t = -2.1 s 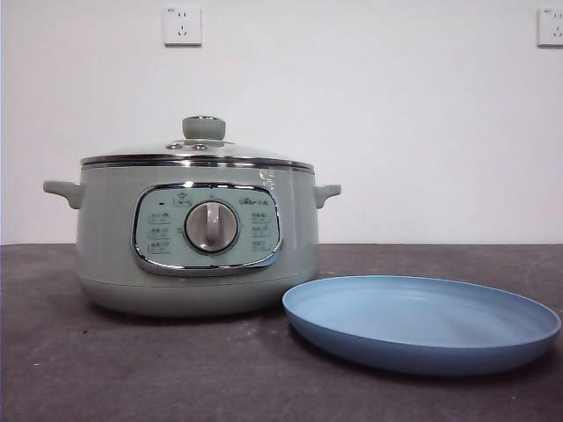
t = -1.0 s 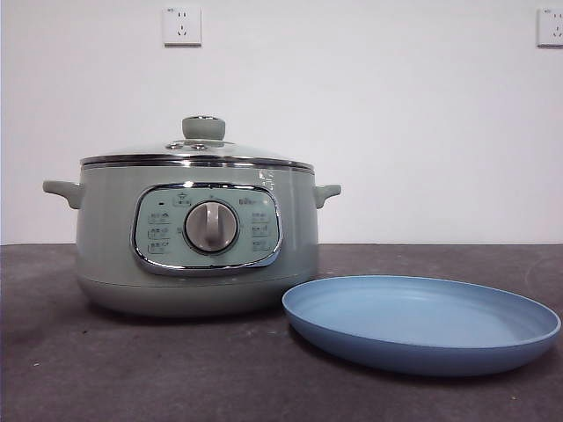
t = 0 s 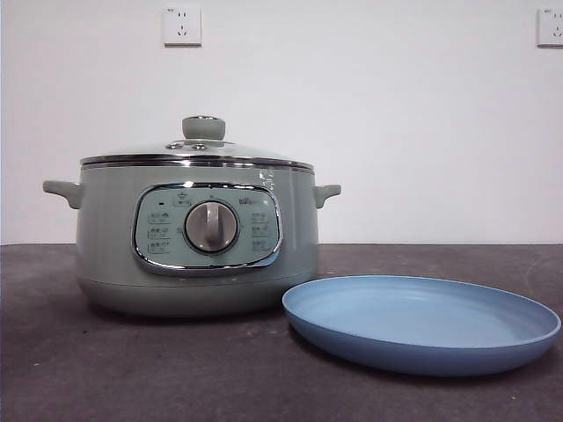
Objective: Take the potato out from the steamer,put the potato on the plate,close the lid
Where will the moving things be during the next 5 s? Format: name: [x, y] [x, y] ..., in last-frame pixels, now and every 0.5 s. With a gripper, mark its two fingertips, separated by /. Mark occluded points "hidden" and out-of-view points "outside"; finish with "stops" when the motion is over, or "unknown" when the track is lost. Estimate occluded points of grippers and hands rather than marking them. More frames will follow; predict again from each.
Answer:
glass lid with knob: [198, 149] [198, 149] [198, 149] [198, 149] [198, 149] [198, 149] [172, 111] [100, 6] hidden hidden hidden
left gripper: outside outside outside [135, 61]/[189, 22] [177, 128]/[232, 112] [189, 142]/[237, 135] [192, 141]/[227, 136] outside outside outside outside
right gripper: outside outside outside outside outside outside outside [378, 0]/[429, 41] [233, 32]/[306, 100] [169, 131]/[247, 161] [179, 200]/[246, 209]

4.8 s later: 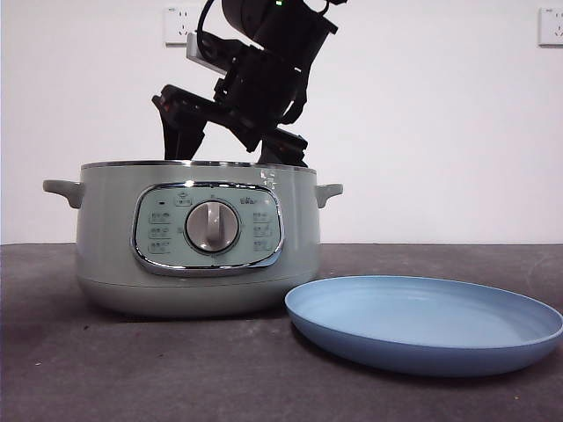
glass lid with knob: hidden hidden hidden hidden hidden hidden hidden [63, 3] [114, 18] [157, 82] [201, 134]
brown potato: hidden hidden [237, 67] [368, 13] [398, 213] [428, 289] [435, 297] stops
left gripper: outside outside outside outside outside outside outside outside outside [149, 56]/[192, 54] [192, 119]/[229, 114]
right gripper: [173, 191]/[249, 202] [189, 212]/[242, 219] [212, 54]/[267, 69] [342, 1]/[402, 1] [364, 195]/[431, 189] [395, 274]/[456, 267] [401, 281]/[464, 276] [389, 273]/[472, 276] [386, 190]/[481, 208] [441, 39]/[534, 88] [487, 13]/[561, 57]

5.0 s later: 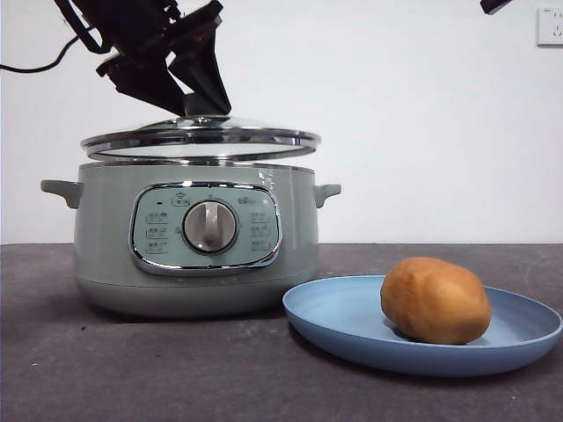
glass lid with knob: [201, 133] [199, 149] stops
left gripper: [192, 118]/[229, 113] [192, 141]/[228, 136] [179, 121]/[223, 112] [133, 47]/[194, 21] outside outside outside outside outside outside outside
right gripper: [486, 12]/[561, 57] [489, 17]/[561, 62] [489, 17]/[561, 62] [492, 16]/[560, 65] [508, 18]/[553, 83] [530, 50]/[561, 110] stops

